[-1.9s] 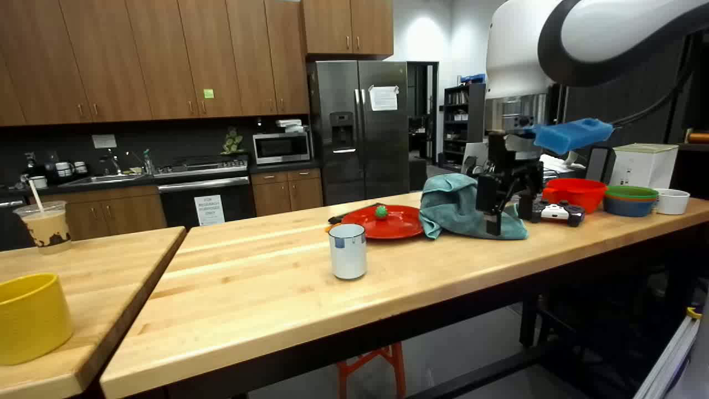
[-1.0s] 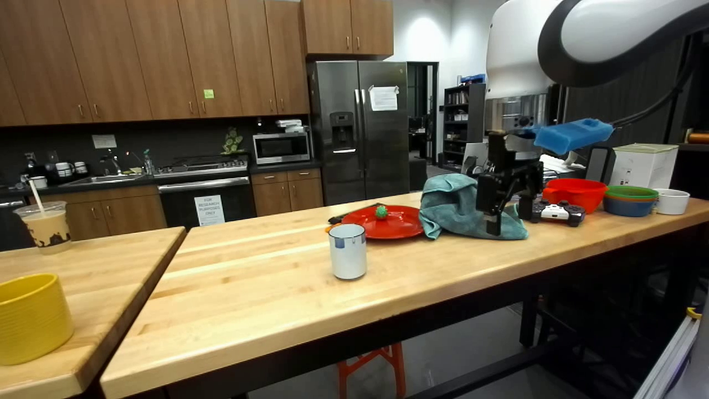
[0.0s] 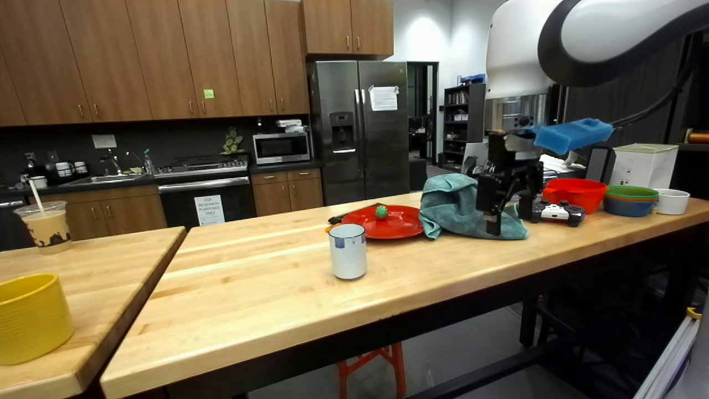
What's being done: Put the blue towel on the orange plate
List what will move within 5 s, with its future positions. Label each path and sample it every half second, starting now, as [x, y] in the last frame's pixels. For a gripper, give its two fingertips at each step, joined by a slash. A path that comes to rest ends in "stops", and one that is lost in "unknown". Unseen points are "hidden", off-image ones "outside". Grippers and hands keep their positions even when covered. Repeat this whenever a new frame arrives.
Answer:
black robot gripper: [493, 234]/[525, 218] [493, 234]/[525, 218] [493, 234]/[525, 218] [491, 232]/[523, 217] [481, 217]/[512, 207] [467, 190]/[494, 195] [450, 176]/[475, 180] [450, 181]/[474, 184] [450, 182]/[474, 186] [446, 170]/[472, 173] [436, 145]/[462, 149]

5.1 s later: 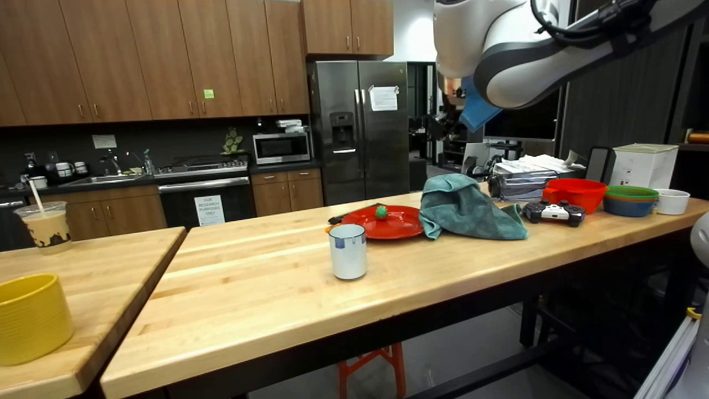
black robot gripper: [433, 139]/[459, 142] [433, 160]/[457, 163] [433, 180]/[458, 183] [442, 185]/[466, 189] [443, 185]/[468, 188] [439, 184]/[464, 187] [436, 189]/[462, 192] [436, 196]/[461, 198] [436, 196]/[459, 198] [437, 195]/[454, 197] [439, 193]/[448, 195]

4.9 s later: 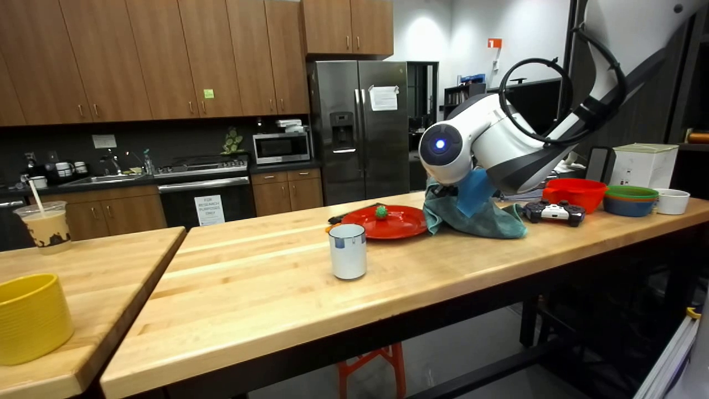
blue towel: [468, 209] [470, 209] [469, 207] [459, 200] [449, 193] [431, 188] [408, 183] [390, 181] [391, 178] [398, 195] [398, 210]
black robot gripper: [439, 193]/[449, 195] [440, 192]/[445, 194] [436, 187]/[442, 188] [428, 171]/[434, 172] [420, 154]/[425, 155] [404, 143]/[409, 145] [381, 136]/[387, 137] [373, 128]/[378, 129] [377, 123]/[382, 124] [381, 148]/[387, 149] [374, 173]/[380, 174]

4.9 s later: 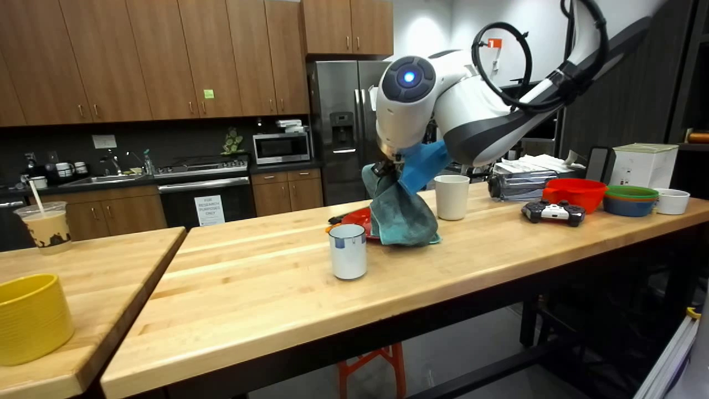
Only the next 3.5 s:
blue towel: [400, 208] [392, 215] [383, 221] [375, 224] stops
black robot gripper: [379, 170]/[384, 171] [361, 181]/[366, 182] [340, 191]/[346, 193] [316, 200]/[330, 203] [309, 199]/[333, 203] [326, 170]/[350, 173] [361, 132]/[385, 136] [391, 110]/[415, 113]

